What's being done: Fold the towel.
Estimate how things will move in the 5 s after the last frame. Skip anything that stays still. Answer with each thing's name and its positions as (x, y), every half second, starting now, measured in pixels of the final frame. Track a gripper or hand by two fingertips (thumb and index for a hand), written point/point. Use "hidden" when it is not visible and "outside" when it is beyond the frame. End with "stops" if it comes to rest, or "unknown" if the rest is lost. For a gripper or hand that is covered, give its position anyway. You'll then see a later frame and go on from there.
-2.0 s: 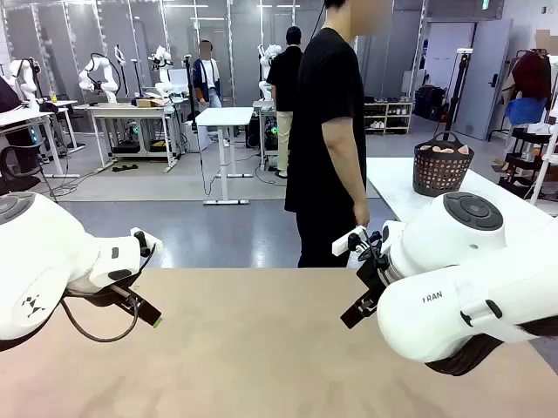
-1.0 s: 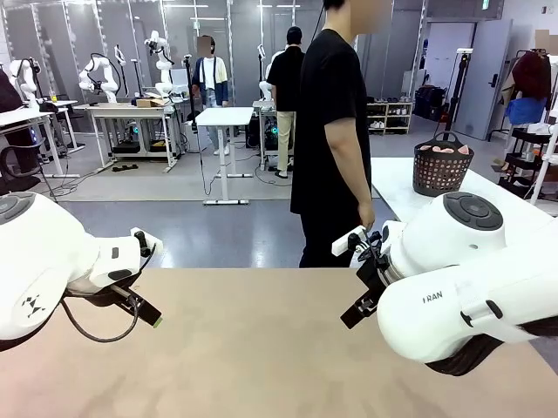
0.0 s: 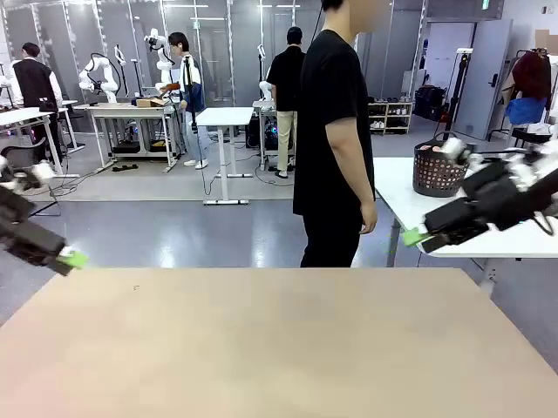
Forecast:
black perforated basket: (441, 168) (441, 168) (441, 168) (441, 168) (437, 168) (399, 175) (338, 199) (352, 226) (365, 254) (373, 271) (373, 271)
pink towel: (442, 165) (442, 165) (442, 165) (442, 165) (439, 165) (400, 172) (337, 194) (351, 220) (364, 245) (372, 256) (371, 244)
hand on the left: (374, 226)/(364, 233) (377, 224)/(367, 231) (381, 205)/(374, 212) (433, 138)/(443, 155) (430, 152)/(438, 168) (377, 155)/(384, 169) (300, 165)/(303, 185) (331, 189)/(329, 210) (363, 213)/(354, 235) (381, 223)/(368, 244) (380, 214)/(367, 231)
hand on the right: outside outside outside outside (392, 159)/(388, 166) (386, 145)/(387, 154) (340, 163)/(348, 172) (364, 187)/(375, 194) (388, 211)/(402, 215) (402, 226)/(418, 229) (403, 226)/(417, 230)
robot's left gripper: (91, 268)/(76, 270) outside outside stops
robot's right gripper: (418, 252)/(398, 245) (494, 269)/(489, 247) (553, 283)/outside (555, 286)/outside stops

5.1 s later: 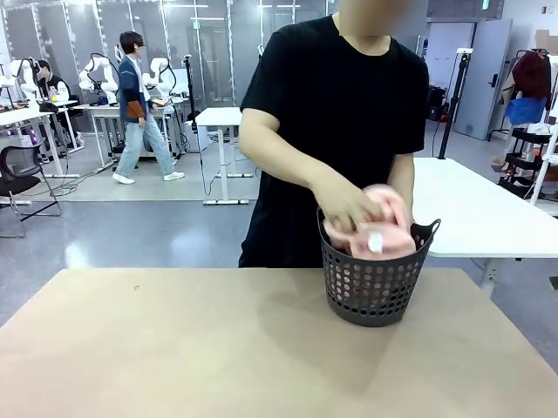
black perforated basket: (373, 271) (376, 270) (383, 270) stops
pink towel: (371, 242) (278, 230) (233, 303) (225, 327) (227, 308) (242, 263) (236, 271) (229, 273) (225, 270) (223, 267) (228, 266)
hand on the left: (380, 212)/(367, 228) (241, 177)/(228, 194) (216, 244)/(202, 265) (198, 280)/(184, 297) (188, 244)/(179, 261) (221, 134)/(219, 156) (175, 181)/(177, 196) (132, 199)/(135, 210) (125, 189)/(126, 203) (126, 184)/(126, 200) (135, 179)/(134, 196)
hand on the right: (404, 226)/(417, 230) (411, 228)/(419, 228) (415, 225)/(420, 226) (369, 234)/(367, 239) (306, 235)/(298, 245) (265, 212)/(257, 223) (291, 201)/(287, 211) (314, 195)/(312, 206) (322, 192)/(320, 204) (327, 188)/(325, 201) (338, 183)/(336, 197)
robot's right gripper: (556, 286)/outside (556, 286)/outside (556, 286)/outside (556, 286)/outside (556, 286)/outside (556, 286)/outside (556, 286)/outside (556, 286)/outside (556, 286)/outside outside (545, 199)/outside

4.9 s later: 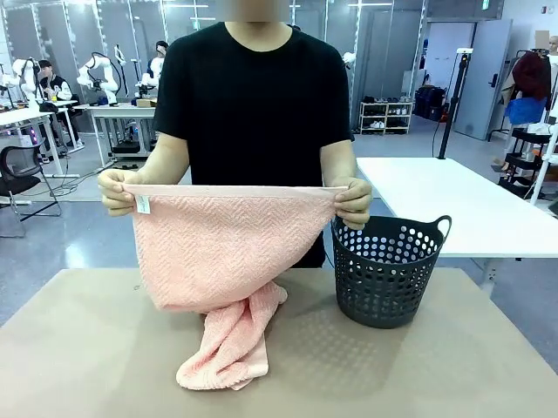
pink towel: (228, 266) (228, 262) (227, 260) (227, 259) (227, 257) (227, 256) (228, 254) (228, 252) stops
hand on the left: (134, 180)/(133, 197) (135, 175)/(134, 192) (133, 171)/(132, 189) (132, 170)/(131, 188) (132, 168)/(131, 186) (133, 165)/(131, 183) (133, 164)/(131, 182) (133, 161)/(130, 179) stops
hand on the right: (337, 185)/(335, 199) (342, 180)/(339, 194) (343, 178)/(340, 192) (343, 176)/(340, 190) (343, 175)/(340, 187) (344, 172)/(340, 184) (344, 170)/(342, 183) (346, 168)/(343, 180) (348, 165)/(345, 177) stops
robot's left gripper: outside outside outside outside (4, 129)/(35, 93) (99, 143)/(119, 111) (121, 154)/(138, 122) (144, 189)/(159, 160) (147, 207)/(161, 178) (155, 201)/(158, 195) (156, 201)/(157, 199)
robot's right gripper: (556, 212)/outside (492, 164)/(519, 189) (472, 165)/(500, 193) (466, 155)/(493, 184) (396, 122)/(405, 153) (342, 122)/(347, 154) (330, 133)/(335, 165) (324, 162)/(328, 191) (320, 176)/(324, 204) (320, 195)/(321, 200) (321, 195)/(321, 201)

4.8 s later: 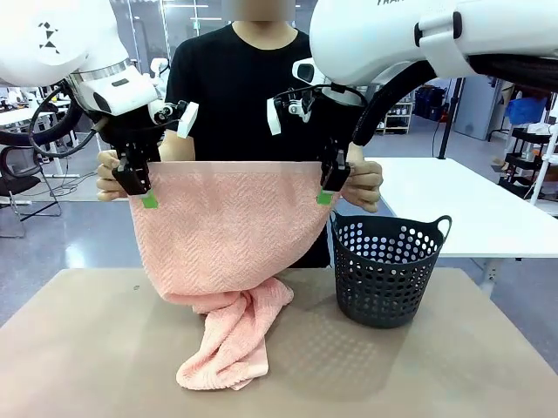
pink towel: (230, 249) (230, 253) (229, 253) (229, 254) (229, 252) (233, 236) (235, 257) (235, 276) (235, 274) (235, 264) (234, 246)
hand on the left: (132, 158)/(129, 175) (131, 160)/(129, 177) (121, 158)/(121, 172) (177, 241)/(179, 258) (214, 272)/(220, 290) (223, 238)/(233, 252) (218, 239)/(225, 257) (201, 270)/(201, 290) (185, 277)/(182, 297) (175, 201)/(171, 217) (169, 126)/(165, 139)
hand on the right: (349, 162)/(344, 173) (347, 164)/(342, 176) (352, 165)/(350, 178) (323, 225)/(314, 240) (299, 255)/(289, 273) (290, 209)/(278, 224) (297, 206)/(284, 220) (315, 245)/(304, 264) (320, 265)/(312, 285) (320, 206)/(314, 223) (326, 145)/(323, 158)

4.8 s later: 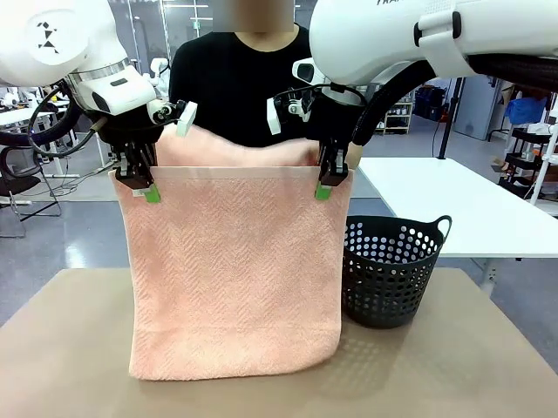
pink towel: (235, 256) (232, 232) (232, 223) (235, 235) (235, 240) (235, 242) (236, 242) (237, 242) (240, 241) (239, 238) (238, 237)
hand on the left: (170, 127)/(166, 139) (168, 126)/(164, 139) (160, 132)/(156, 147) (141, 152)/(138, 167) (127, 157)/(125, 170) (121, 165)/(118, 183) (125, 164)/(127, 185) (128, 164)/(129, 184) (138, 162)/(137, 180) (133, 159)/(134, 178) (130, 157)/(133, 175)
hand on the right: (321, 143)/(316, 157) (333, 148)/(333, 159) (339, 152)/(341, 162) (335, 152)/(335, 164) (344, 157)/(344, 169) (347, 166)/(347, 182) (345, 166)/(340, 183) (348, 165)/(343, 181) (346, 162)/(341, 176) (348, 157)/(340, 171) (347, 155)/(341, 169)
robot's left gripper: (156, 200)/(156, 199) (156, 200)/(156, 199) (156, 200)/(156, 199) (156, 200)/(156, 199) (156, 200)/(156, 199) (156, 200)/(156, 199) (156, 200)/(156, 199) (152, 206)/(159, 191) (146, 184)/(153, 164) (127, 151)/(134, 114) (134, 162)/(142, 125)
robot's right gripper: (320, 197)/(320, 198) (320, 197)/(320, 198) (320, 197)/(320, 198) (320, 197)/(320, 198) (320, 197)/(320, 198) (320, 197)/(320, 198) (320, 197)/(320, 198) (320, 190)/(321, 203) (323, 161)/(326, 180) (331, 109)/(335, 147) (326, 124)/(331, 161)

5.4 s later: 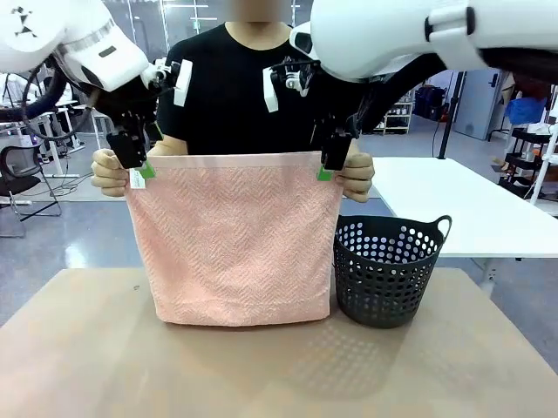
pink towel: (235, 235) (234, 233) (234, 235) (234, 236) (232, 237) (232, 237) (232, 237) (230, 222) (229, 209) (229, 200) (229, 204)
hand on the left: (126, 155)/(127, 173) (125, 153)/(126, 172) (126, 153)/(127, 170) (125, 152)/(126, 168) (104, 165)/(86, 173) (126, 220)/(110, 231) (160, 285)/(153, 301) (138, 224)/(134, 242) (127, 177)/(124, 195) (133, 151)/(129, 166) (127, 150)/(122, 167)
hand on the right: (345, 154)/(339, 171) (344, 152)/(339, 168) (344, 153)/(339, 169) (344, 155)/(339, 170) (340, 193)/(337, 217) (333, 235)/(333, 258) (325, 274)/(330, 293) (318, 195)/(316, 212) (319, 145)/(316, 160) (333, 138)/(335, 151) (341, 149)/(340, 163)
robot's left gripper: (150, 174)/(159, 140) (163, 196)/(166, 185) (163, 190)/(164, 190) stops
robot's right gripper: (317, 145)/(322, 178) (313, 177)/(314, 189) (316, 184)/(316, 185) stops

